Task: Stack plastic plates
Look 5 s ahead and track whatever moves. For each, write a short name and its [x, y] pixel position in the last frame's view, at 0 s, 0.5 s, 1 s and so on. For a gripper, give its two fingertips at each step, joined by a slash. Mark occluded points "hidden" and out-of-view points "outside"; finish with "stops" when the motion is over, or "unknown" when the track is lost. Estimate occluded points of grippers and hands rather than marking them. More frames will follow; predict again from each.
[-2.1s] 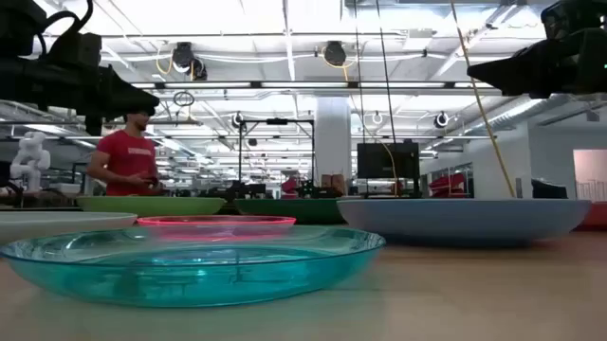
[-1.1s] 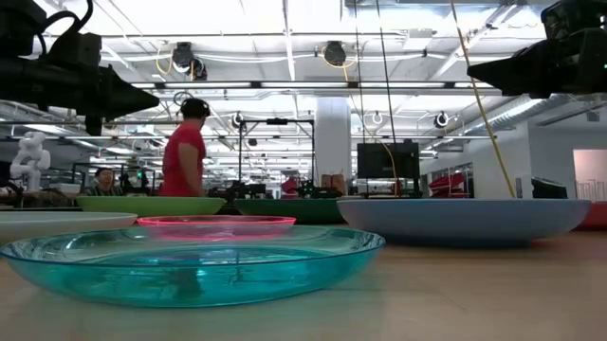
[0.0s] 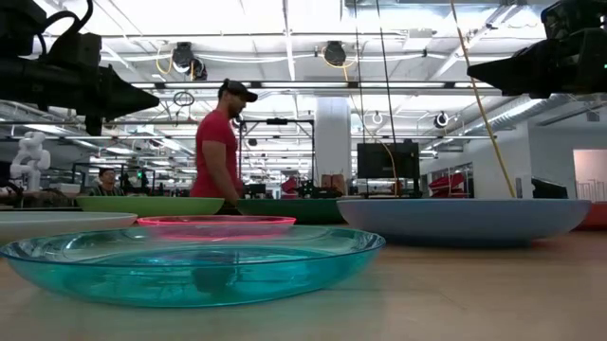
robot's left gripper: [158, 101]/[158, 100] [158, 101]/[158, 100] [158, 101]/[158, 100] [158, 101]/[158, 100] [158, 101]/[158, 100] [158, 93]/[158, 91] [157, 75]/[157, 73] [156, 76]/[156, 74] [148, 56]/[149, 55] [148, 55]/[149, 54] [148, 61]/[149, 60]
robot's right gripper: [471, 79]/[470, 79] [471, 79]/[470, 79] [471, 78]/[470, 78] [486, 26]/[485, 27] [457, 49]/[457, 50] [431, 53]/[431, 54] [402, 62]/[402, 63] [367, 89]/[367, 89] [331, 118]/[332, 118] [323, 169]/[324, 169] [325, 183]/[331, 185]

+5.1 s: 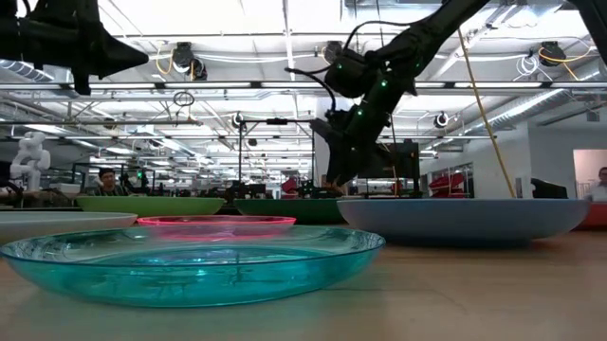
dark green plate: [298, 210] [298, 210] [298, 210] [298, 210] [298, 210] [301, 210] [298, 201] [260, 154] [179, 121] [96, 137] [63, 162]
robot's left gripper: [148, 58]/[148, 57] [147, 58]/[148, 57] [146, 57]/[146, 56] [145, 54]/[146, 53] [145, 53]/[145, 52] [144, 52]/[145, 51] [145, 52]/[145, 51] [143, 47]/[144, 46] outside outside outside
robot's right gripper: [328, 185]/[338, 188] [342, 194]/[357, 197] [314, 171]/[326, 176] [286, 157]/[292, 157] [289, 208]/[295, 203] [292, 216]/[296, 213] [292, 204]/[293, 204] [239, 126]/[239, 126] [149, 96]/[149, 96] [48, 118]/[48, 118] [8, 137]/[11, 136]

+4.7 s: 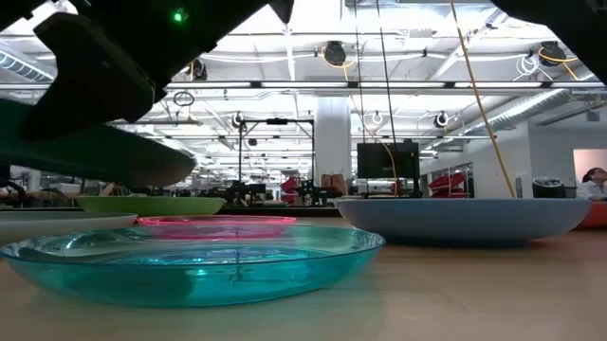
dark green plate: [72, 145] [57, 173] [45, 192] [40, 199] [40, 199] [40, 199] [40, 199] [40, 199] [32, 197] [19, 202] [19, 202]
robot's left gripper: outside outside outside outside outside [209, 29]/[209, 27] [101, 150]/[102, 147] [49, 205]/[50, 204] [28, 204]/[28, 204] [11, 184]/[11, 184] [175, 119]/[176, 118]
robot's right gripper: [20, 125]/[20, 125] [6, 137]/[14, 134] [48, 133]/[63, 125] [306, 78]/[304, 76] [336, 64]/[333, 63] [399, 32]/[397, 33] [411, 26]/[410, 27] [409, 31]/[408, 32] [410, 36]/[408, 36] [409, 37]/[408, 37] [408, 51]/[406, 52]

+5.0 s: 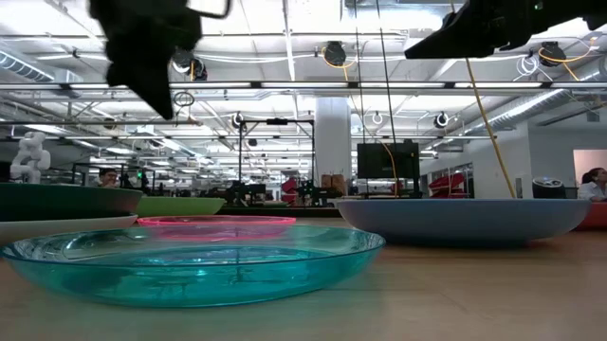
light green plate: [151, 207] [151, 207] [151, 207] [151, 207] [151, 207] [151, 207] [152, 207] [154, 207] [165, 194] [187, 150] [163, 125]
robot's left gripper: [175, 119]/[176, 118] [186, 159]/[187, 159] [193, 181]/[194, 181] [189, 182]/[194, 182] [190, 181]/[203, 181] [190, 205]/[203, 209] [193, 210]/[203, 213] [198, 209]/[198, 210] [196, 190]/[197, 190] [206, 131]/[206, 131] [158, 98]/[158, 98]
robot's right gripper: [408, 51]/[406, 52] [415, 69]/[413, 71] [414, 67]/[412, 69] [414, 67]/[412, 69] [415, 68]/[413, 70] [415, 69]/[413, 71] stops

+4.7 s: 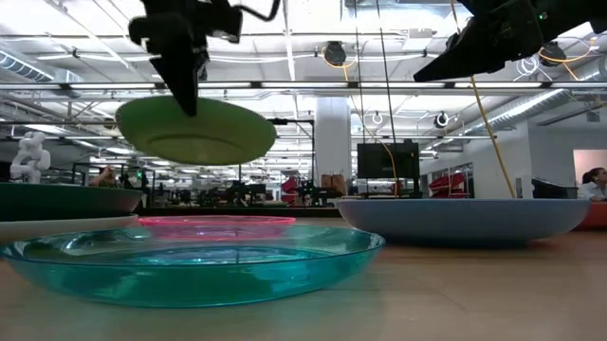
light green plate: [195, 131] [141, 121] [87, 112] [33, 102] [22, 131] [24, 183] stops
robot's left gripper: [193, 113]/[193, 113] [107, 84]/[106, 84] outside outside outside outside [60, 108]/[54, 108] [146, 119]/[141, 121] [184, 80]/[182, 79] [200, 39]/[197, 38] [199, 50]/[196, 48]
robot's right gripper: [417, 74]/[415, 75] [416, 73]/[414, 74] [412, 62]/[410, 64] [412, 63]/[410, 64] [414, 60]/[411, 62] [414, 60]/[411, 62] [414, 60]/[411, 62] [412, 56]/[410, 59] [398, 69]/[397, 72] [362, 88]/[363, 90] [358, 117]/[357, 120]

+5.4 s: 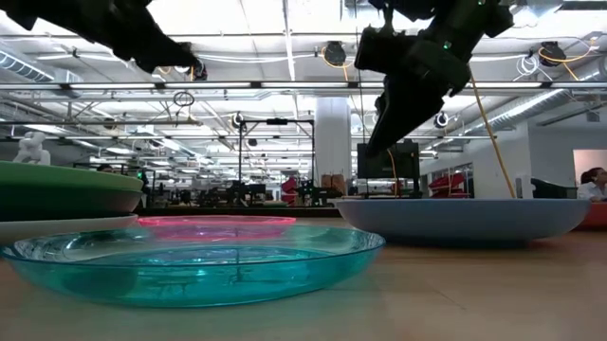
pale blue plate: [463, 221] [463, 221] [463, 221] [459, 209] [455, 197] [413, 176] [344, 133] [232, 105] [146, 109] [118, 104] [74, 97]
robot's left gripper: [196, 61]/[195, 59] [198, 65]/[197, 65] [195, 72]/[195, 71] [195, 72]/[195, 71] [195, 72]/[195, 71] [195, 73]/[194, 72] [196, 69]/[196, 68] [199, 61]/[199, 59] [199, 57]/[198, 55] [192, 26]/[192, 24] [191, 18]/[190, 16]
robot's right gripper: [365, 154]/[363, 156] [370, 169]/[366, 170] [391, 194]/[386, 194] [410, 222]/[405, 221] [409, 225]/[406, 224] [398, 205]/[398, 205] [354, 150]/[354, 150] [265, 120]/[265, 120] [198, 130]/[198, 130] [193, 129]/[193, 129] [163, 121]/[163, 122]

